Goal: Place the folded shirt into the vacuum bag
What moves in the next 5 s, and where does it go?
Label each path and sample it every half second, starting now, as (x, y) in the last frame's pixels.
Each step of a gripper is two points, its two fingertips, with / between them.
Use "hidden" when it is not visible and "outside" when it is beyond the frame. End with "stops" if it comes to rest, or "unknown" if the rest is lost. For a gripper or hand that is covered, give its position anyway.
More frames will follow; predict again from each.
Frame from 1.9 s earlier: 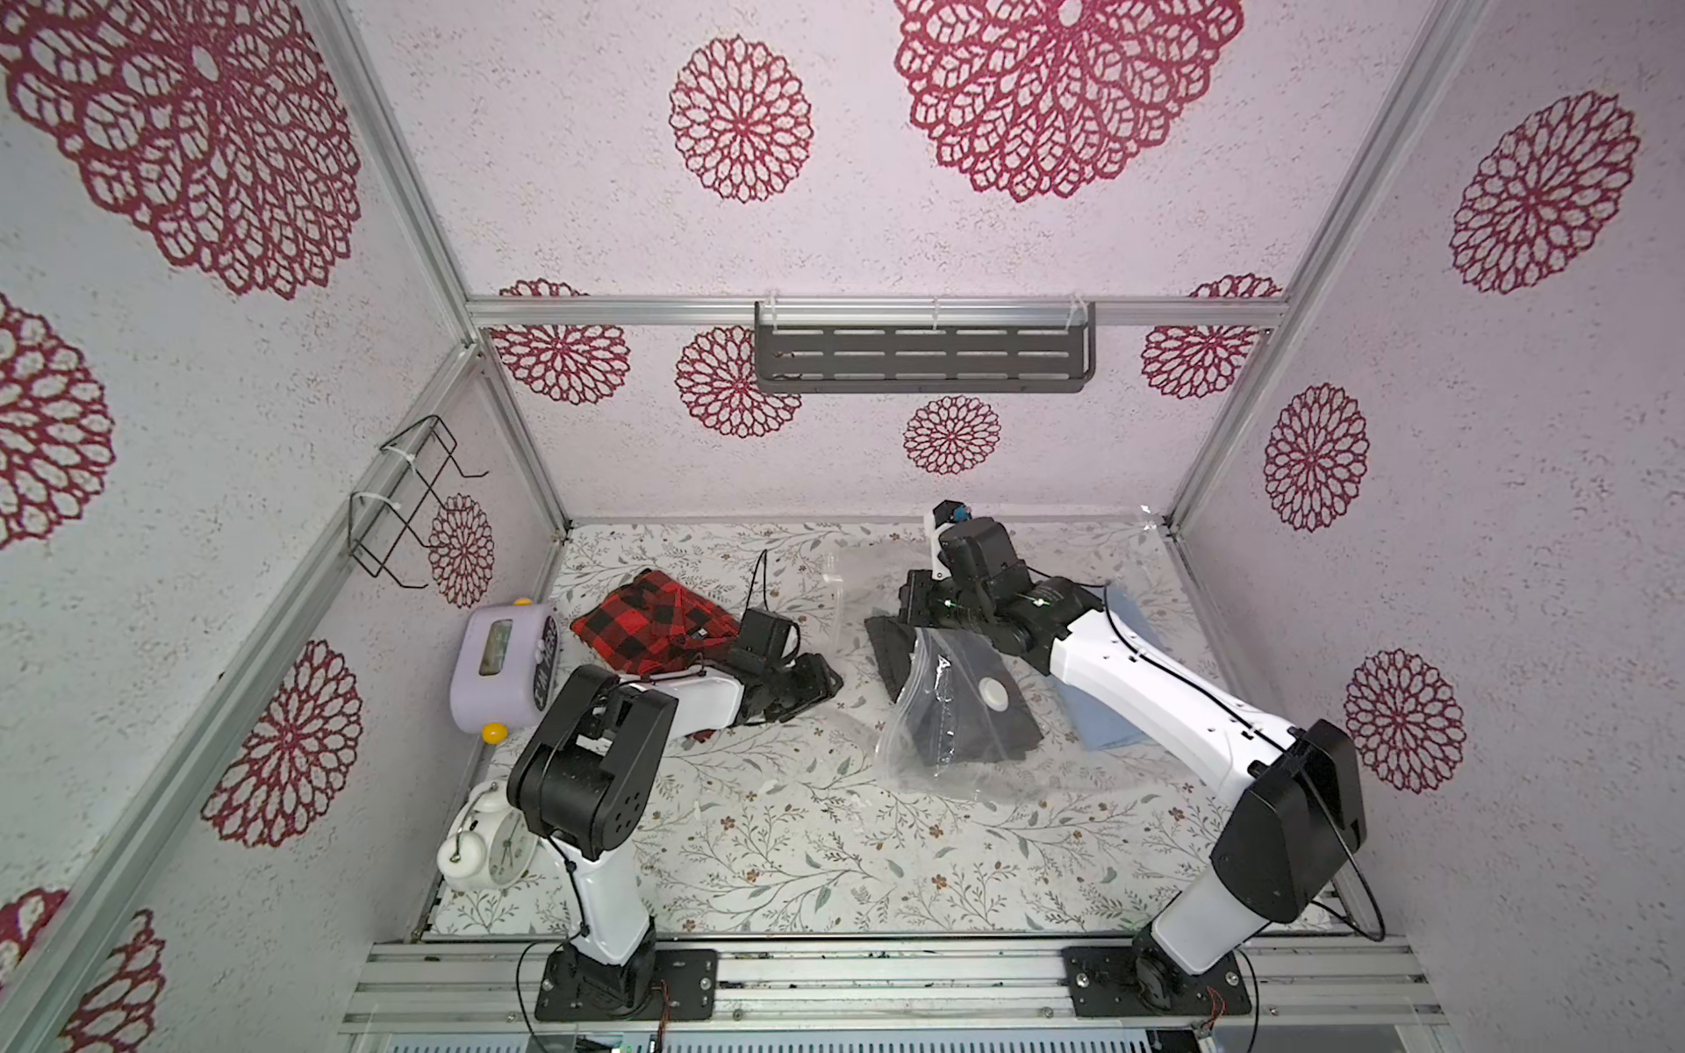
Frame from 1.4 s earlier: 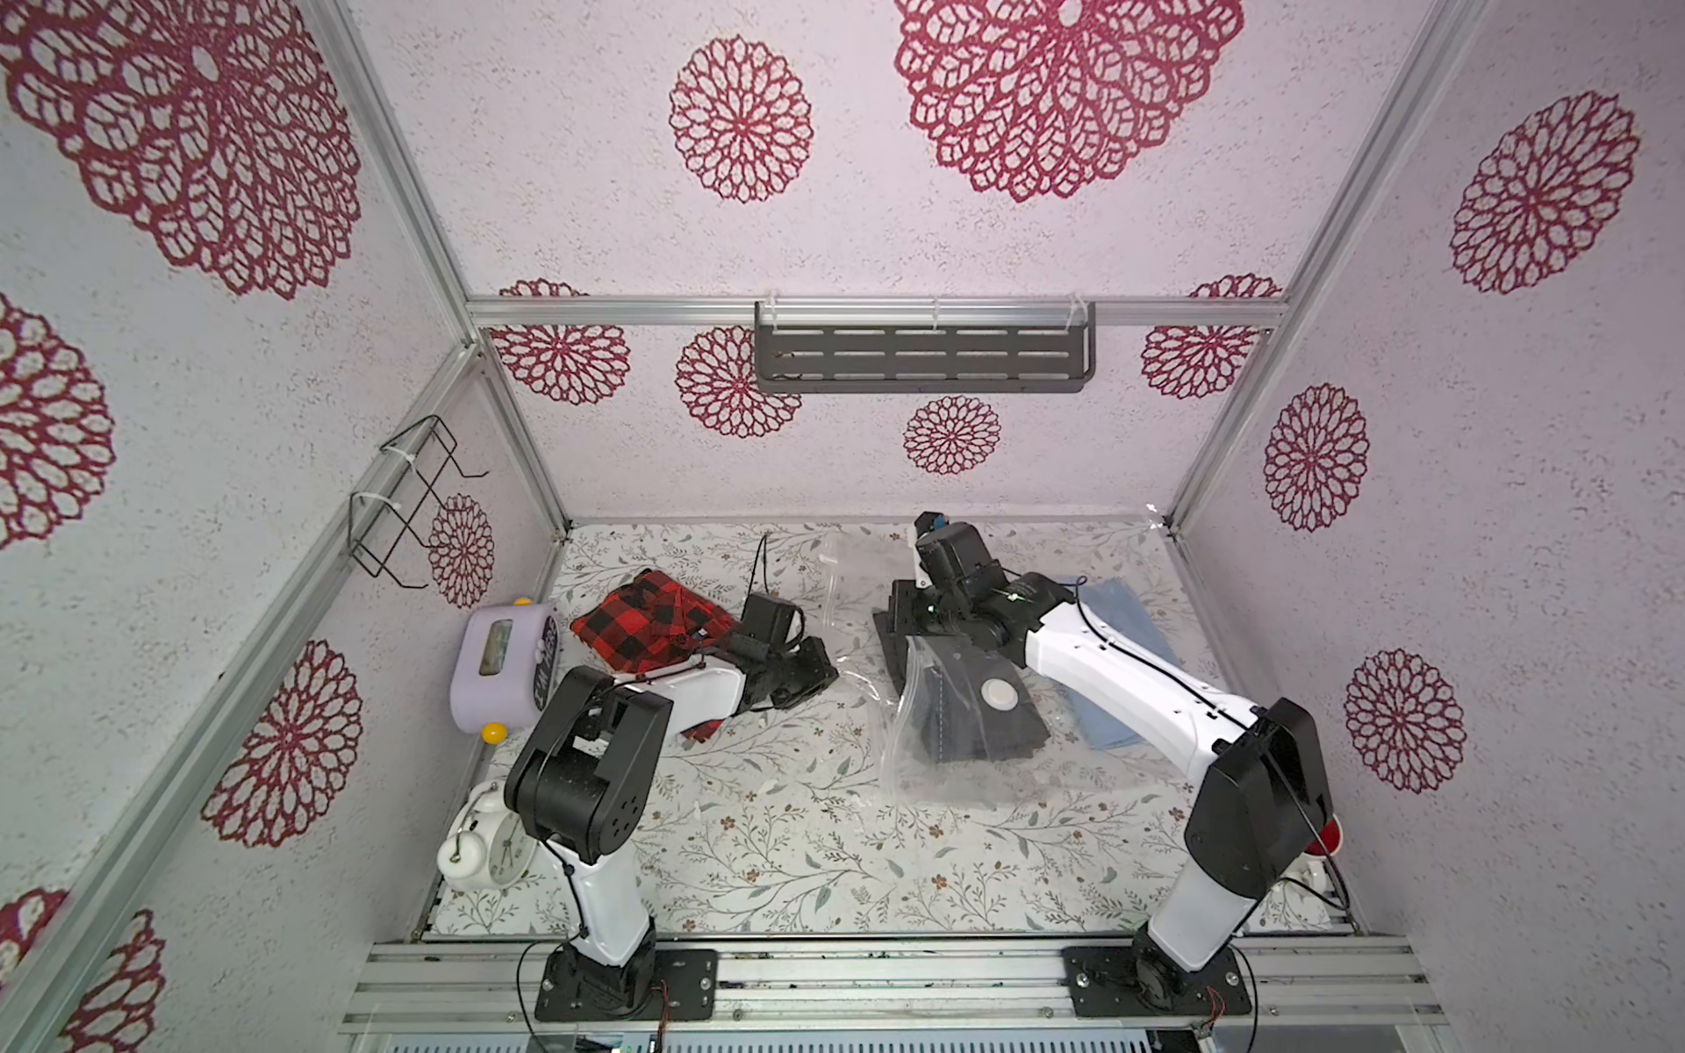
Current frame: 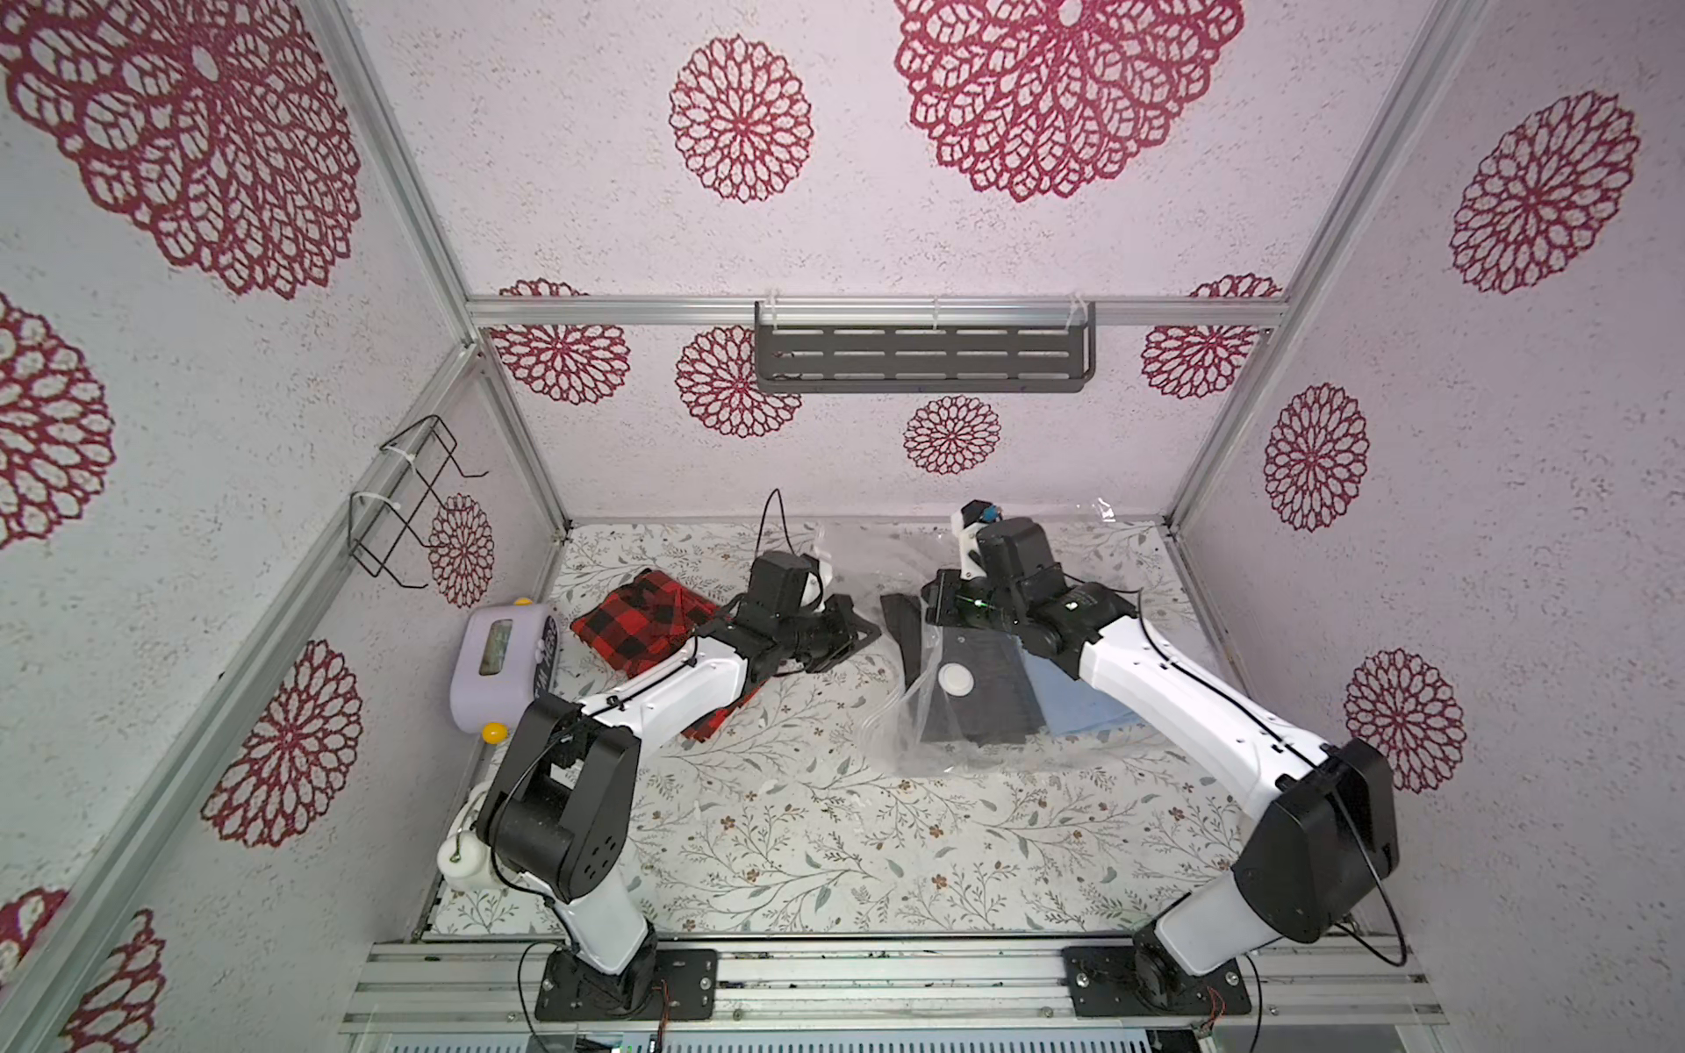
clear plastic vacuum bag: (1001, 653) (986, 660) (983, 659) (993, 643) (980, 606) (977, 619) (924, 655) (898, 663) (895, 663) (943, 664) (998, 666)
dark gray folded shirt: (964, 666) (962, 664) (963, 661) (955, 652) (962, 648) (938, 652) (905, 657) (898, 658) (898, 658) (956, 648) (1029, 637)
light blue folded shirt: (1079, 655) (1076, 655) (1072, 655) (1046, 653) (1031, 655) (1025, 653) (1018, 651) (1016, 650) (1016, 650) (1069, 643) (1135, 629)
robot's left gripper: (877, 633)/(879, 631) (837, 672)/(839, 671) (837, 634)/(839, 633) (853, 574)/(855, 573) (886, 504)/(887, 503) (862, 499)/(863, 498) (778, 630)/(779, 628) (736, 650)/(737, 649) (725, 669)/(726, 668) (790, 667)/(792, 666) (840, 660)/(842, 659)
robot's right gripper: (924, 591)/(925, 591) (861, 617)/(878, 617) (931, 592)/(981, 594) (971, 618)/(1020, 621) (937, 593)/(986, 588) (974, 591)/(1029, 590) (964, 636)/(1013, 637) (844, 688)/(874, 686) (805, 665)/(831, 666) (870, 664)/(900, 665) (932, 658)/(966, 658)

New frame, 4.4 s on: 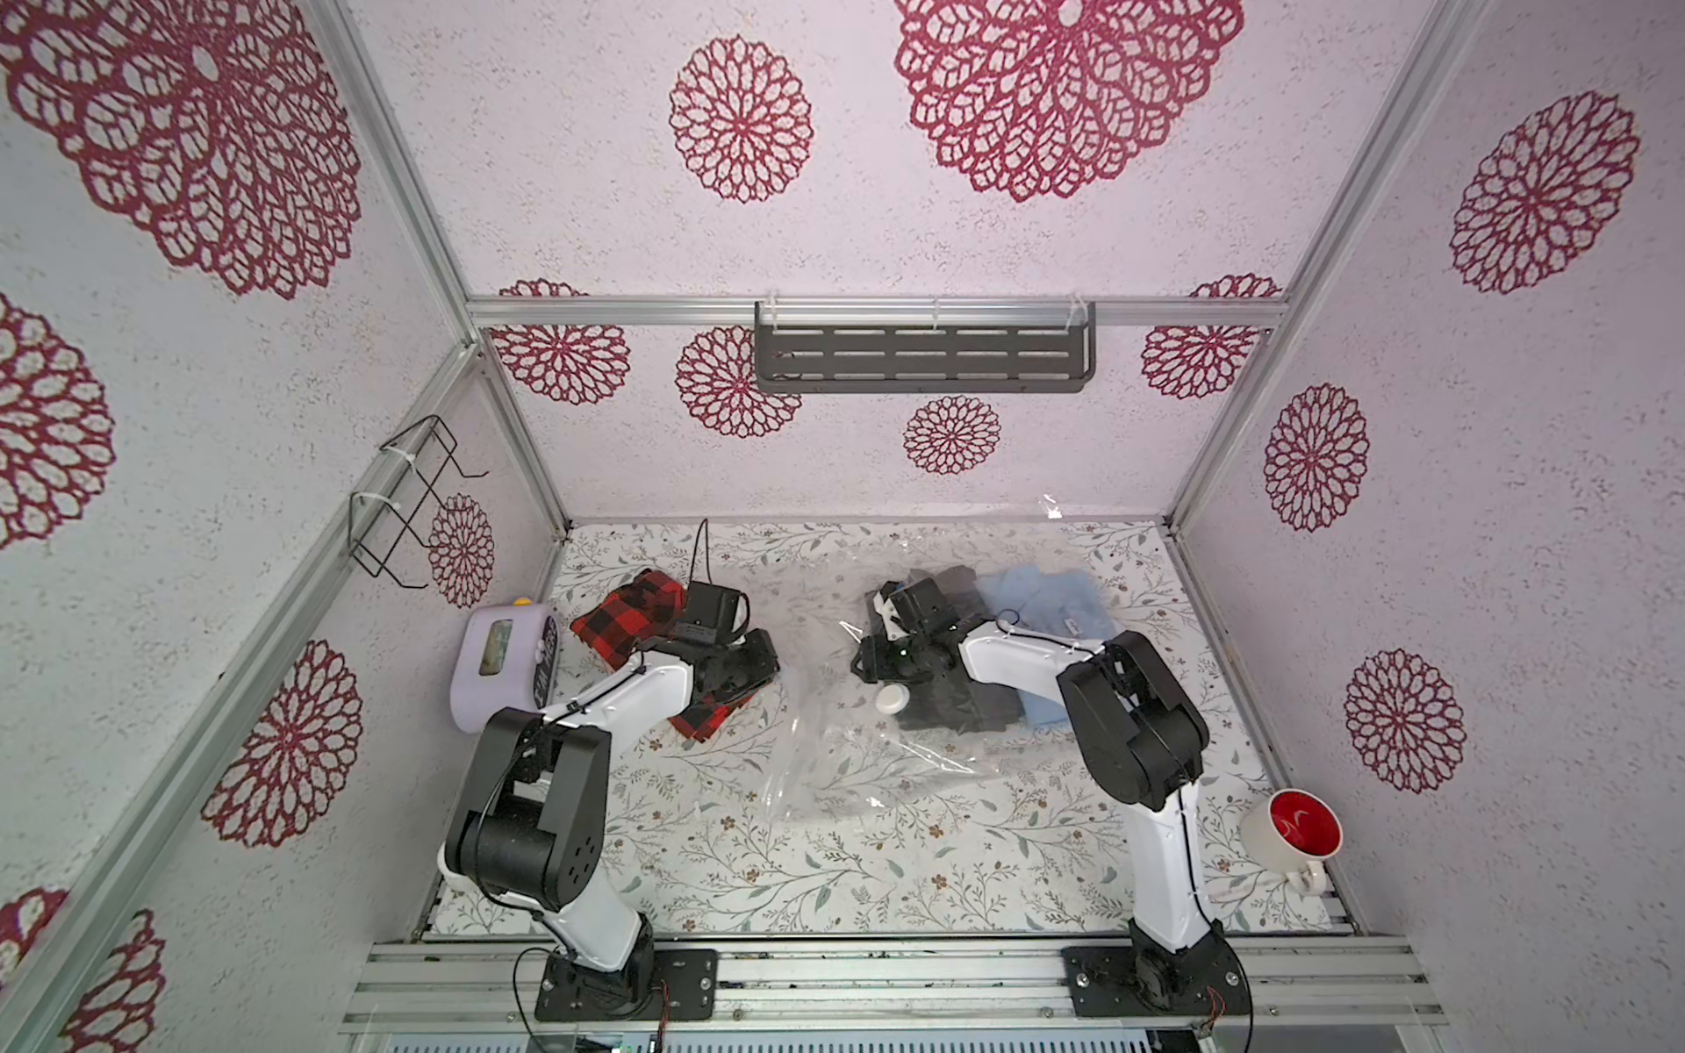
clear plastic vacuum bag: (935, 663) (995, 666) (1013, 666) (1021, 666) (1021, 666) (1021, 664) (1021, 662) (1021, 657) stops
dark gray folded shirt: (945, 650) (1029, 637) (1027, 635) stops
light blue folded shirt: (1058, 645) (1135, 629) stops
robot's left gripper: (775, 669)/(777, 668) (840, 659)/(842, 658) (840, 660)/(841, 659) (843, 645)/(845, 644) (842, 645)/(843, 644) (837, 646)/(838, 645) (835, 646)/(837, 645) (834, 648)/(835, 647) (829, 647)/(831, 647) (812, 645)/(813, 644) (763, 656)/(788, 636)
robot's right gripper: (854, 666)/(883, 667) (935, 661)/(968, 662) (844, 646)/(884, 634) (835, 684)/(878, 664) (864, 681)/(903, 665) (879, 665)/(920, 652) (898, 666)/(932, 656) (890, 671)/(913, 661) (911, 642)/(913, 641) (947, 607)/(949, 606) (915, 624)/(917, 624)

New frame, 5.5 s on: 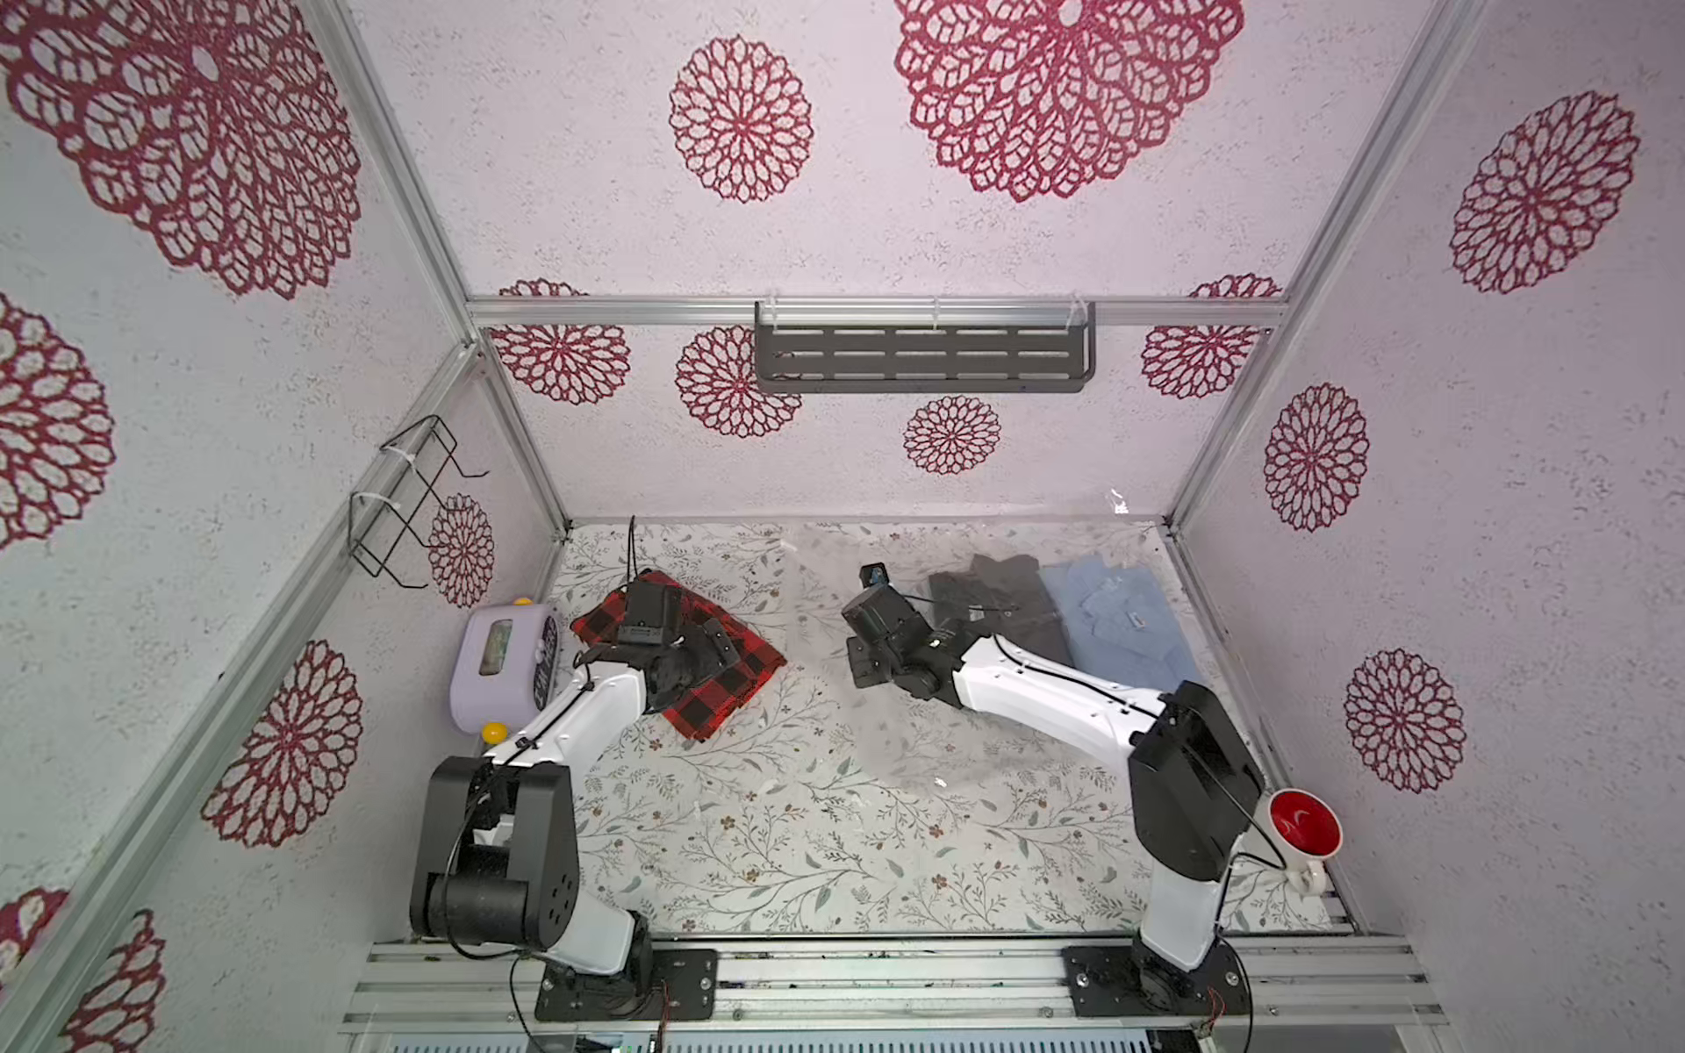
red plaid folded shirt: (677, 650) (677, 649) (677, 648) (673, 659) (676, 680) (713, 691) (734, 692) (750, 700) (760, 712) stops
clear plastic vacuum bag: (1021, 653) (1013, 654) (1004, 655) (998, 657) stops
robot's left gripper: (683, 681)/(733, 648) (701, 674)/(757, 665) (727, 676)/(782, 671) (743, 671)/(744, 671) (728, 712)/(732, 711) (777, 704)/(781, 702) (808, 722)/(811, 720) (818, 725)/(822, 724) (814, 749)/(837, 745) (720, 723)/(758, 702) (650, 696)/(689, 660)
robot's right gripper: (874, 645)/(875, 645) (893, 655)/(894, 655) (898, 654)/(899, 654) (888, 656)/(889, 656) (838, 686)/(839, 686) (834, 687)/(835, 687) (847, 689)/(849, 689) (849, 680)/(851, 680) (848, 686)/(850, 685) (837, 683)/(859, 679) (808, 662)/(829, 652)

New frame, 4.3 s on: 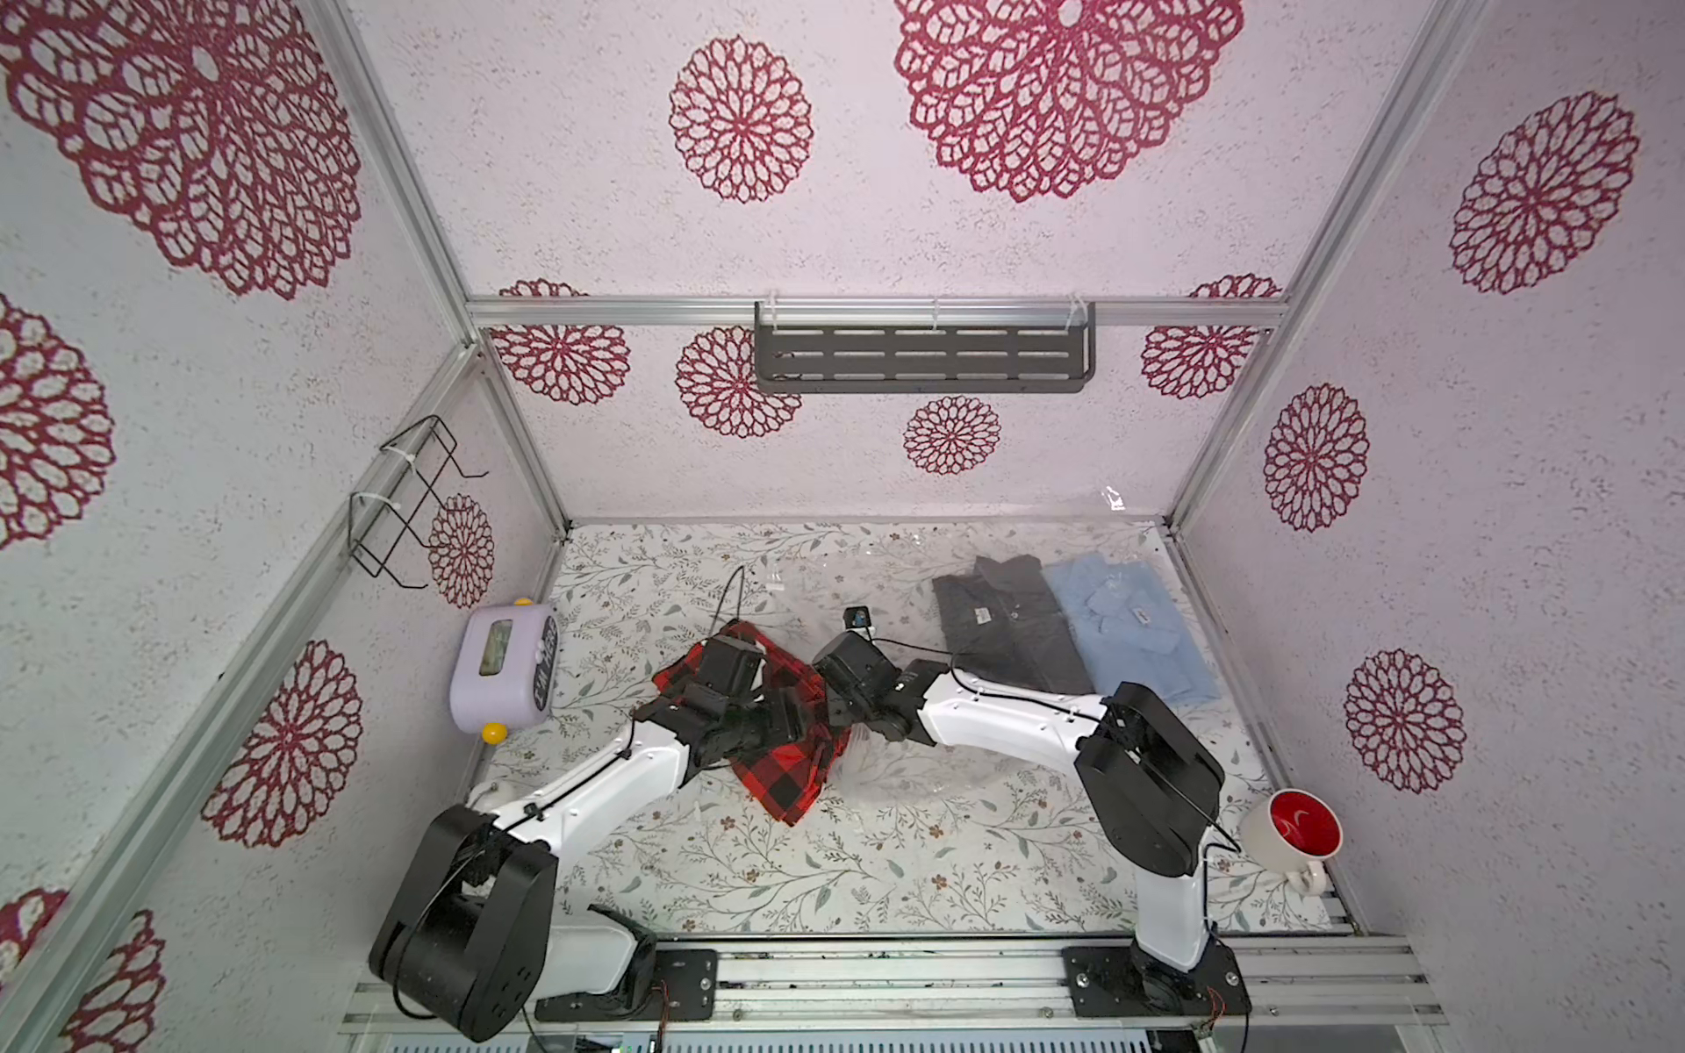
red plaid folded shirt: (761, 716) (761, 716) (762, 716) (766, 717) (771, 718) (777, 719) (786, 716) (793, 713) (795, 709) (795, 712) (798, 723)
robot's left gripper: (773, 728)/(809, 717) (667, 722)/(706, 690) (658, 657)/(701, 628) (680, 660)/(724, 642) (700, 652)/(739, 643) (734, 646)/(737, 646) (753, 637)/(755, 637) (767, 632)/(770, 631) (775, 633)/(778, 632) (769, 637)/(772, 636) (763, 644)/(765, 643)
robot's right gripper: (843, 688)/(856, 686) (821, 670)/(843, 663) (808, 650)/(811, 648) (812, 639)/(813, 639) (810, 646)/(811, 646) (813, 645)/(814, 644) (823, 632)/(825, 632) stops

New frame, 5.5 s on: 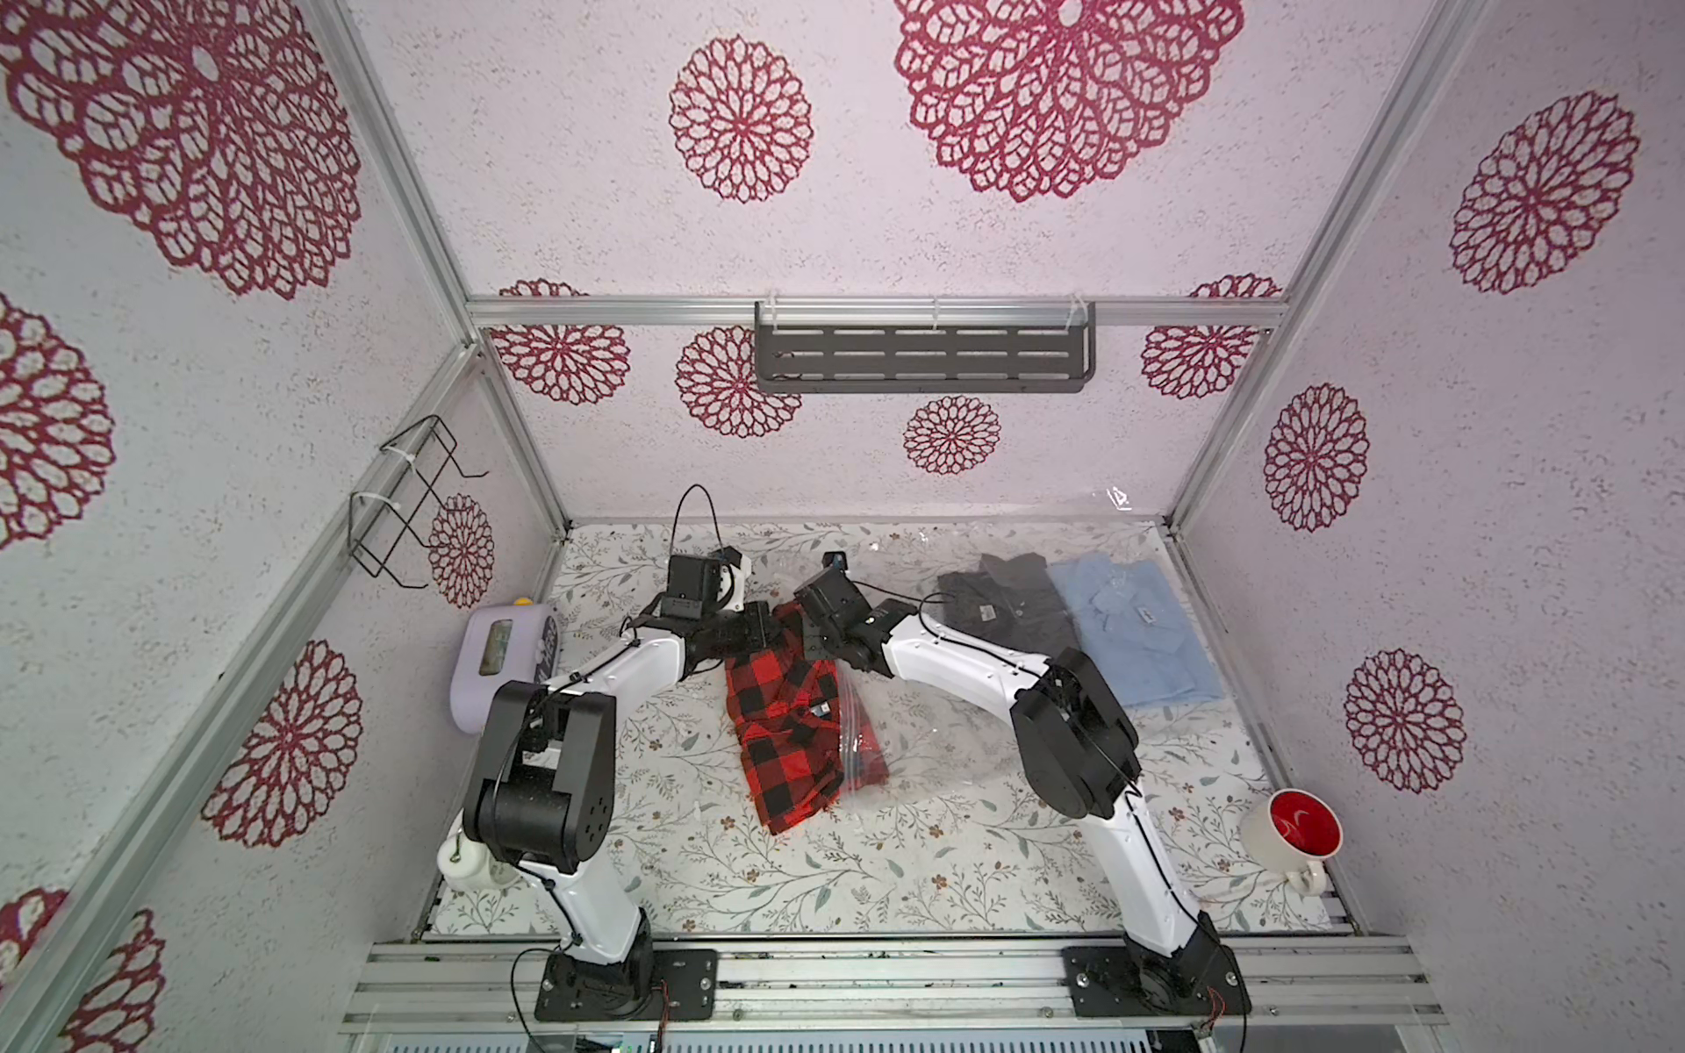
red plaid folded shirt: (800, 719) (811, 716) (811, 714) (814, 713) (818, 709) (818, 708) (816, 706) (817, 705) (821, 700) stops
robot's left gripper: (777, 628)/(779, 627) (799, 628)/(802, 627) (791, 630)/(794, 630) (800, 625)/(803, 624) (797, 616)/(813, 607) (723, 625)/(773, 597) (697, 705)/(745, 673) (737, 678)/(764, 658) (768, 646)/(770, 645) (789, 644)/(791, 643) (759, 654)/(790, 625)

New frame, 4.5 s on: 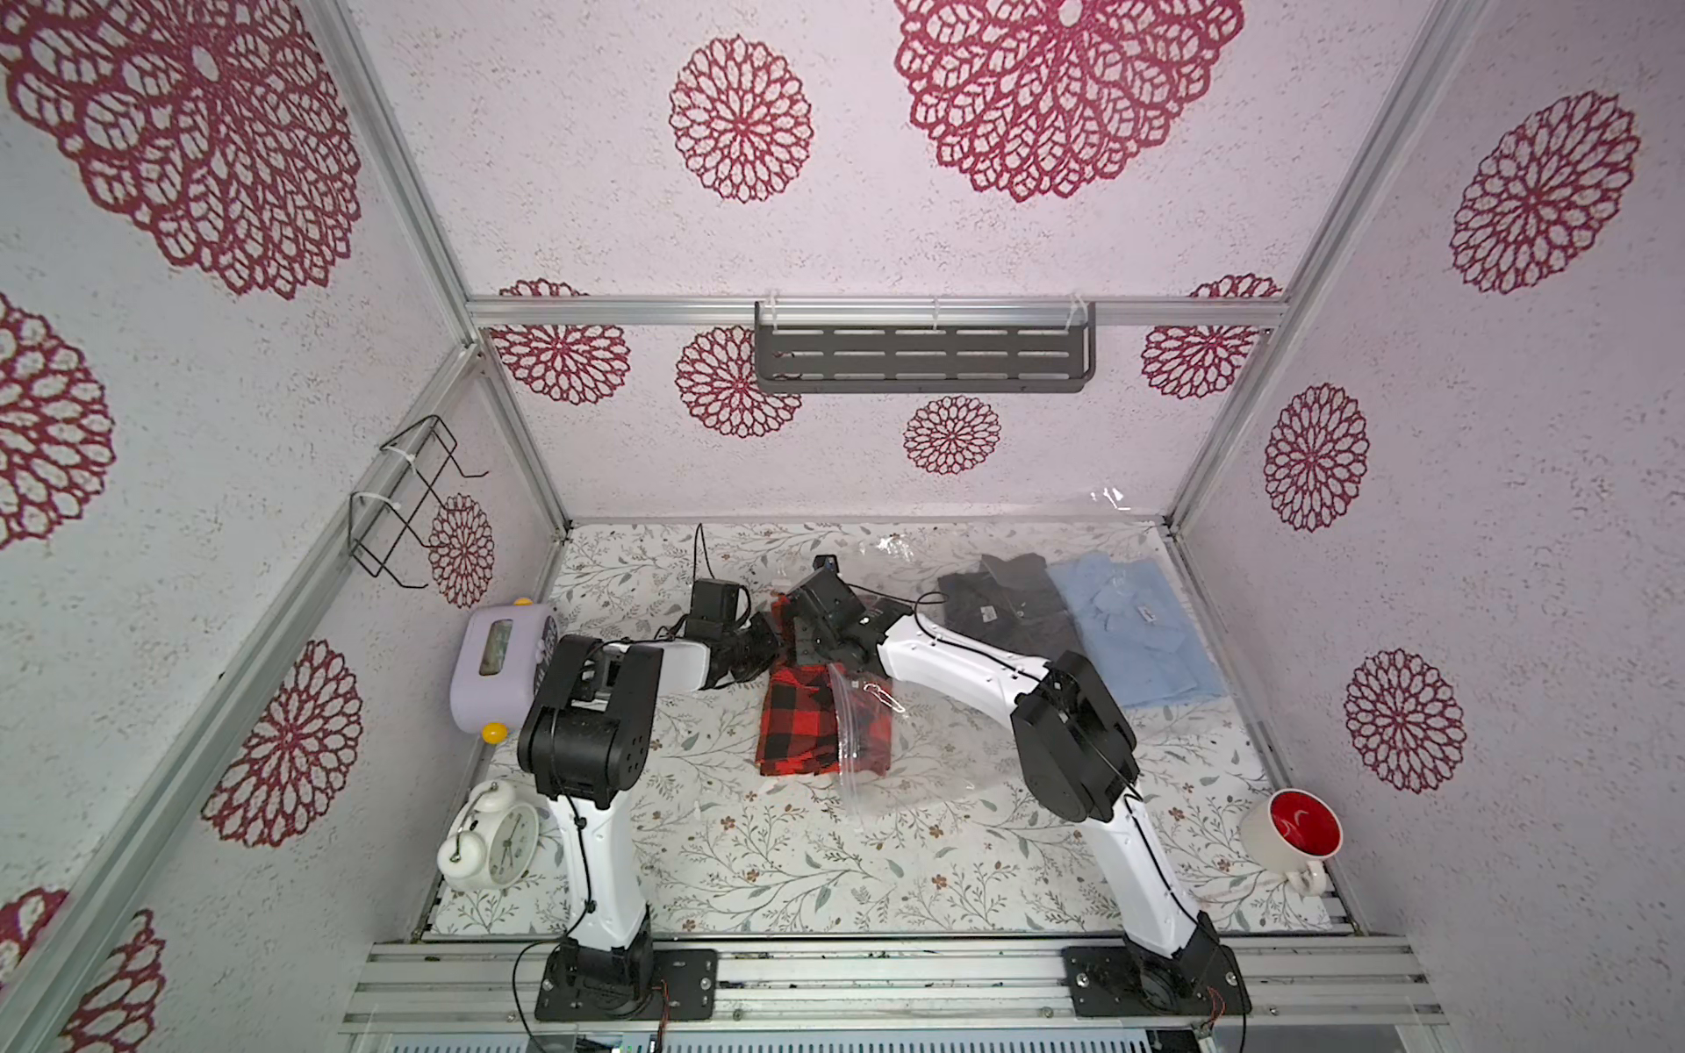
red plaid folded shirt: (827, 690) (829, 690) (832, 690) (839, 686) (848, 682) (864, 679) (866, 679) (866, 679) (874, 678) (887, 677) (890, 677)
robot's left gripper: (789, 644)/(791, 643) (759, 654)/(790, 625) (755, 745)/(790, 717) (797, 760)/(805, 752) (815, 729)/(818, 725) (847, 744)/(850, 740) (815, 727)/(835, 707) (790, 687)/(804, 666) (812, 657)/(817, 648) (836, 647)/(840, 639) (819, 677)/(831, 655)

